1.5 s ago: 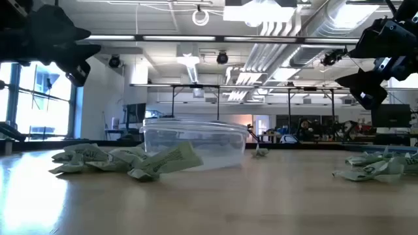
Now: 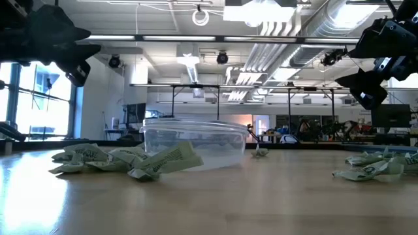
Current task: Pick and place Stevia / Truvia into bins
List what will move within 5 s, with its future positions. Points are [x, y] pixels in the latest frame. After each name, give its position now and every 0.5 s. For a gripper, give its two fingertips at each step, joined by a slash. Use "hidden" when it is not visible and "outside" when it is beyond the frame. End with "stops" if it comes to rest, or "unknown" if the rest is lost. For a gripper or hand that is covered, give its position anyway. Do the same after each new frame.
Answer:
crumpled green sweetener packet: [260, 152] [260, 152] [260, 152] [260, 152] [260, 152] [260, 152] [260, 152] [260, 152] [260, 145] [230, 100] [215, 105]
robot's left gripper: [101, 51]/[90, 37] [113, 52]/[111, 36] [109, 70]/[111, 57] [115, 62]/[115, 49] [124, 77]/[126, 62] [121, 94]/[125, 79] [121, 98]/[125, 83] [118, 105]/[122, 91] [117, 107]/[121, 94] [116, 108]/[121, 94] [112, 113]/[116, 99]
robot's right gripper: [350, 55]/[337, 80] [350, 56]/[338, 81] [350, 56]/[338, 81] [322, 51]/[321, 74] [320, 22]/[317, 45] [281, 95]/[297, 105] [272, 133]/[265, 131] [266, 154]/[255, 150] [264, 158]/[263, 158] [216, 91]/[216, 92] [215, 124]/[215, 128]

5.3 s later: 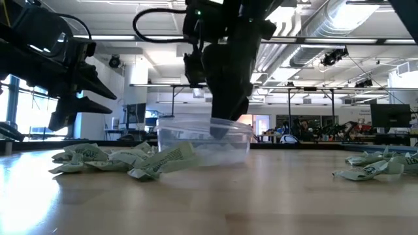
clear plastic container: [204, 142] [215, 144] [222, 145] stops
crumpled green sweetener packet: [219, 138] [219, 145] [219, 149] stops
crumpled green sweetener packet: [368, 171] [368, 171] [368, 171] [368, 171] [369, 170] [313, 163] [256, 155] [223, 150] stops
crumpled green sweetener packet: [364, 158] [364, 158] [364, 158] [364, 158] hidden hidden hidden [364, 158] [364, 158] [355, 155] [309, 137]
robot's right gripper: [214, 132]/[217, 138] [228, 114]/[228, 118] [330, 99]/[315, 104] [378, 142]/[351, 143] [385, 186]/[363, 179] [307, 150]/[308, 150] [227, 114]/[229, 116] [291, 108]/[292, 112] [376, 138]/[360, 136] [376, 154]/[359, 151] [375, 164]/[371, 164]

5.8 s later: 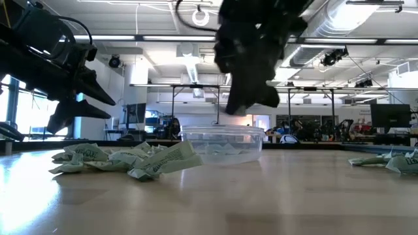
crumpled green sweetener packet: [235, 110] [234, 133] [234, 151] stops
crumpled green sweetener packet: [143, 149] [143, 149] [143, 149] [143, 149] [145, 148] [154, 134] [177, 89] [220, 100] [223, 146] stops
robot's left gripper: [110, 117]/[115, 104] [127, 88]/[129, 76] [137, 127]/[138, 127] [146, 131]/[141, 131] [145, 150]/[141, 151] [151, 141]/[150, 141] [172, 87]/[171, 87] [219, 108]/[220, 106] [211, 86]/[215, 73] [148, 113]/[150, 107] [112, 128]/[111, 126]
robot's right gripper: [229, 111]/[231, 114] [247, 90]/[254, 96] [312, 101]/[315, 99] [386, 112]/[392, 110] [380, 135]/[386, 129] [349, 106]/[360, 107] [348, 90]/[357, 94] [409, 87]/[408, 89] outside/[409, 87] [362, 93]/[360, 102] [368, 139]/[355, 145]

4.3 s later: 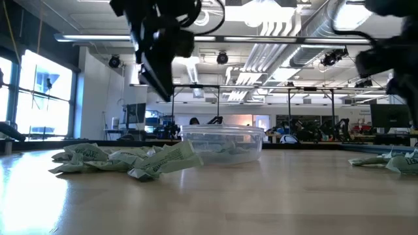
crumpled green sweetener packet: [370, 161] [370, 161] [370, 161] [370, 160] [300, 108] [236, 114] [236, 151] stops
crumpled green sweetener packet: [160, 149] [160, 149] [160, 149] [160, 149] [160, 149] [160, 149] [160, 149] [160, 149] [166, 138] [182, 111] [197, 83]
robot's left gripper: [166, 102]/[169, 96] [124, 120]/[124, 117] [110, 131]/[109, 129] [116, 131]/[115, 129] [142, 120]/[144, 114] [149, 97]/[154, 91] [161, 119]/[159, 118] [166, 140]/[163, 142] [166, 151]/[162, 154] [152, 156]/[152, 156] [196, 91]/[196, 90]
robot's right gripper: outside [360, 120]/[354, 128] [368, 159]/[358, 159] [369, 167]/[369, 167] [295, 109]/[295, 110] [233, 119]/[235, 122] [236, 87]/[245, 96] [256, 83]/[268, 90] [260, 85]/[272, 91] [291, 76]/[301, 79] [339, 54]/[349, 56]

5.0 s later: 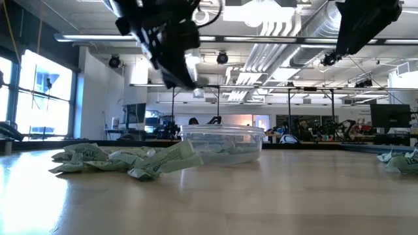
crumpled green sweetener packet: [197, 83] [215, 126] [223, 144] stops
crumpled green sweetener packet: [406, 165] [406, 165] [406, 165] [405, 165] [405, 164] [409, 167] [412, 170] [413, 171] [414, 171] [415, 172] hidden
robot's left gripper: [196, 91]/[196, 90] [232, 117]/[235, 113] [203, 103]/[205, 98] [167, 128]/[165, 128] [155, 129]/[152, 130] [151, 127]/[149, 128] [140, 128]/[137, 129] [142, 126]/[140, 126] stops
robot's right gripper: [339, 54]/[349, 56] outside outside outside/[403, 154] [415, 118]/[388, 128] outside outside [405, 128]/[398, 130] outside/[399, 121] outside outside

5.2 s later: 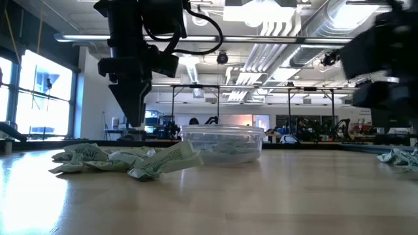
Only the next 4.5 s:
crumpled green sweetener packet: [390, 157] [390, 157] [390, 157] [390, 157] [390, 157] [390, 157] [356, 141] [266, 100] [254, 117] [243, 134]
robot's left gripper: [138, 126]/[136, 127] [113, 112]/[113, 111] [114, 127]/[116, 125] [123, 125]/[126, 122] [137, 117]/[140, 113] [143, 113]/[146, 108] [145, 111]/[148, 106] [146, 111]/[150, 106] [146, 112]/[151, 106] [162, 103]/[165, 97]
robot's right gripper: outside [266, 110]/[266, 110] [227, 112]/[228, 115] [326, 113]/[320, 117] [372, 133]/[386, 136] [383, 159]/[394, 156] [368, 160]/[369, 160] [254, 102]/[254, 103] [232, 99]/[239, 109] [334, 102]/[337, 110]

